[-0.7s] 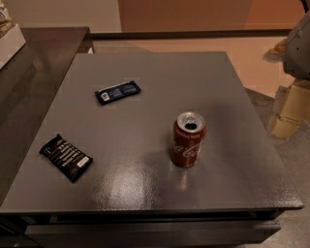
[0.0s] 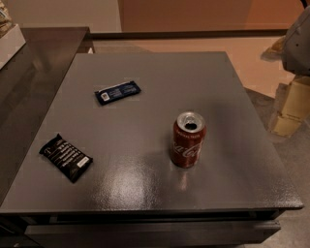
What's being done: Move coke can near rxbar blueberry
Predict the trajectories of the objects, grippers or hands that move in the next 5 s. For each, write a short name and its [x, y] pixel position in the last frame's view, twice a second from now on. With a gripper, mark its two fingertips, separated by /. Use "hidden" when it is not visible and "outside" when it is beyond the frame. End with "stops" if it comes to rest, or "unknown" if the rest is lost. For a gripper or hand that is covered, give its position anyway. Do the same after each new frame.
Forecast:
red coke can: [188, 140] [188, 140] [188, 140] [188, 140] [188, 140] [179, 129] [170, 119] [158, 108] [140, 98] [128, 89] [128, 88]
robot gripper: [276, 138]/[263, 56] [258, 151]/[242, 70] [233, 163]/[219, 83] [210, 170]/[199, 96] [194, 170]/[186, 108] [180, 153]/[175, 102] [165, 135]/[165, 96] [150, 119]/[152, 89] [132, 106]/[135, 80] [120, 96]/[124, 72] [120, 95]/[124, 72]

